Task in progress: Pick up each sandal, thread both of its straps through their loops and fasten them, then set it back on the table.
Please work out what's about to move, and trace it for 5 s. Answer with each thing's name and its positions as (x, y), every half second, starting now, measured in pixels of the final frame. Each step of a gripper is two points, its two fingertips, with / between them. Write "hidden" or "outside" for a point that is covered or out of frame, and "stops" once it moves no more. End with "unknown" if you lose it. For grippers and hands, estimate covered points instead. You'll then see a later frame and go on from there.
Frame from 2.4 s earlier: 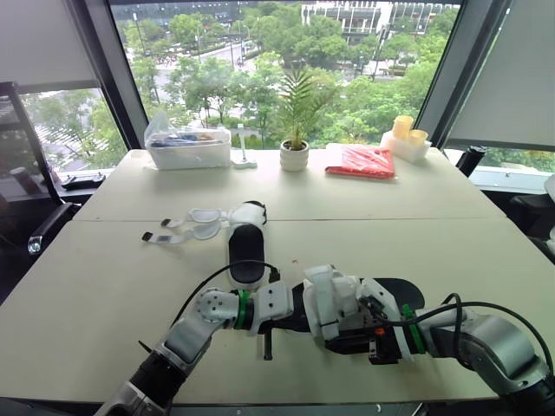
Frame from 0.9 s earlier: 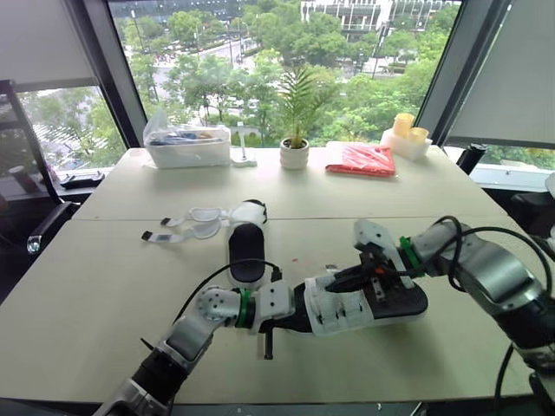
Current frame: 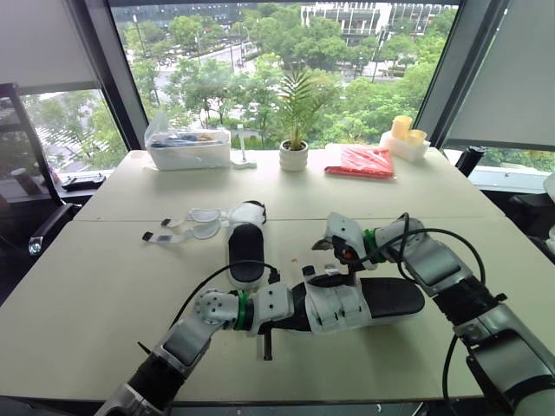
white sandal with black sole: (349, 304) (348, 303) (346, 302) (344, 301) (343, 301) (344, 304) (349, 304) (346, 302) (343, 300) (342, 285) (357, 251)
white sandal with black sole: (243, 241) (243, 241) (242, 241) (239, 242) (238, 242) (238, 244) (243, 243) (239, 242) (236, 241) (232, 240) (227, 240)
left gripper: (323, 302)/(323, 315) (322, 302)/(322, 315) (321, 302)/(321, 315) (319, 301)/(319, 314) (318, 301)/(318, 314) (318, 303)/(318, 316) (322, 303)/(322, 316) (296, 287)/(296, 297) (271, 271)/(270, 278) (255, 258)/(252, 264) (250, 249)/(246, 257)
right gripper: (311, 248)/(307, 281) (303, 260)/(302, 276) (298, 266)/(300, 272) (299, 260)/(300, 266) (303, 256)/(304, 264) (319, 256)/(316, 271) (347, 211)/(340, 229) (333, 240)/(332, 255) (320, 269)/(323, 281) (314, 272)/(321, 282) (336, 233)/(341, 245)

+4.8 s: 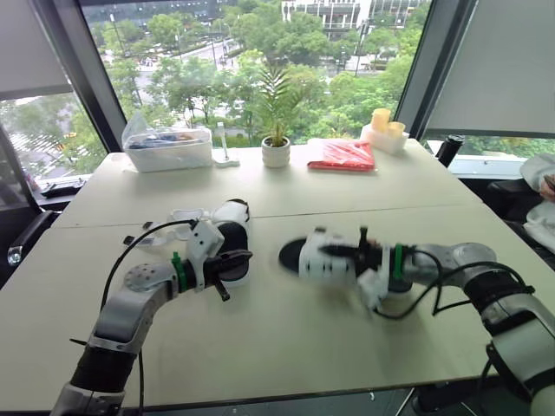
white sandal with black sole: (343, 263) (380, 232) (382, 231) (385, 233) (388, 234) (390, 235) (391, 235) (390, 235) (390, 235) (388, 235) (382, 233)
white sandal with black sole: (228, 240) (226, 240) (226, 240) (231, 239) (233, 238) (234, 237) (248, 238) (269, 287) (272, 303) (270, 304) (265, 303)
left gripper: (253, 253)/(249, 260) (246, 242)/(243, 253) (245, 242)/(241, 251) (244, 224)/(241, 236) (245, 215)/(243, 227) (250, 210)/(247, 222) (264, 205)/(260, 218) (304, 270)/(296, 285) (316, 288)/(301, 304) (287, 274)/(272, 300) (241, 239)/(241, 275)
right gripper: (318, 249)/(324, 261) (362, 209)/(366, 221) (364, 205)/(369, 221) (359, 225)/(350, 250) (356, 232)/(339, 260) (354, 230)/(335, 256) (356, 229)/(336, 254) (376, 215)/(354, 239) (378, 215)/(355, 239) (372, 219)/(349, 244) (358, 230)/(341, 254)

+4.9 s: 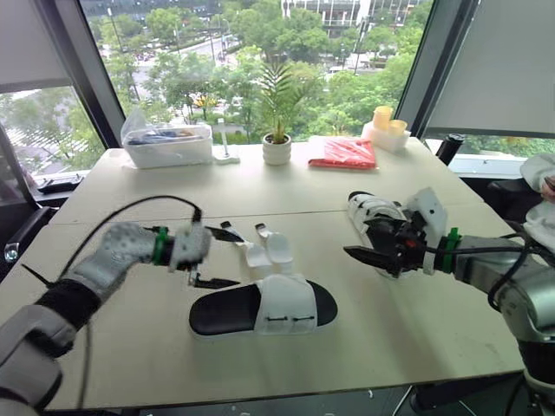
left gripper: (245, 241)/(241, 283) (229, 231)/(242, 246) (241, 257)/(248, 257) (255, 250)/(260, 251) (264, 243)/(270, 244) (263, 220)/(265, 222) (259, 217)/(261, 219) (278, 210)/(280, 212) (304, 322)/(301, 326) (282, 359)/(262, 381) (259, 366)/(241, 408)
right gripper: (364, 222)/(343, 248) (334, 264)/(330, 277) (324, 301)/(323, 308) (299, 299)/(299, 308) (297, 299)/(297, 308) (297, 299)/(297, 308) (296, 299)/(296, 308) (296, 300)/(296, 309) (300, 299)/(300, 308) (296, 300)/(296, 308) (294, 300)/(294, 309)

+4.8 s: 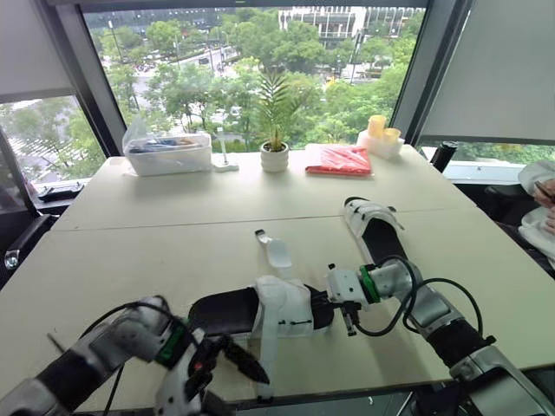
left gripper: (270, 382)/(238, 413) (244, 342)/(245, 399) (271, 345)/(284, 368) (279, 321)/(282, 323) (281, 271)/(284, 273) (284, 275)/(287, 276) (285, 277)/(289, 278) (281, 277)/(284, 279) (280, 276)/(283, 278) (281, 280)/(285, 282) (283, 284)/(287, 286)

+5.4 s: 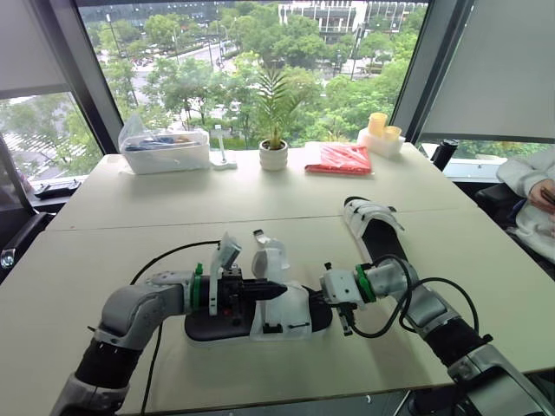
white sandal with black sole: (259, 311) (259, 311) (258, 311) (258, 311) (258, 311) (258, 311) (259, 312) (258, 309) (262, 301) (266, 294) (267, 292)
left gripper: (284, 287)/(288, 289) (288, 309)/(285, 315) (265, 318)/(270, 359) (259, 340)/(264, 382) (272, 344)/(279, 387) (265, 398)/(267, 402) (279, 395)/(281, 400) (295, 287)/(297, 294) (291, 275)/(292, 281) (287, 264)/(288, 269) (287, 254)/(295, 270)

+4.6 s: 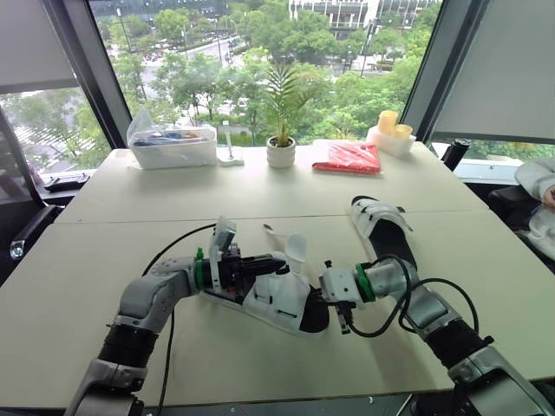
white sandal with black sole: (267, 292) (267, 292) (267, 292) (267, 292) (265, 299) (259, 313) (259, 313) (258, 313) (258, 313) (258, 312) (258, 308)
left gripper: (286, 262)/(287, 266) (287, 252)/(297, 271) (239, 231)/(258, 244) (249, 262)/(254, 275) (256, 296)/(253, 306) (252, 314)/(251, 324) (234, 274)/(240, 288) (251, 258)/(264, 272) (266, 256)/(267, 259) (267, 237)/(269, 241) (261, 232)/(263, 236)

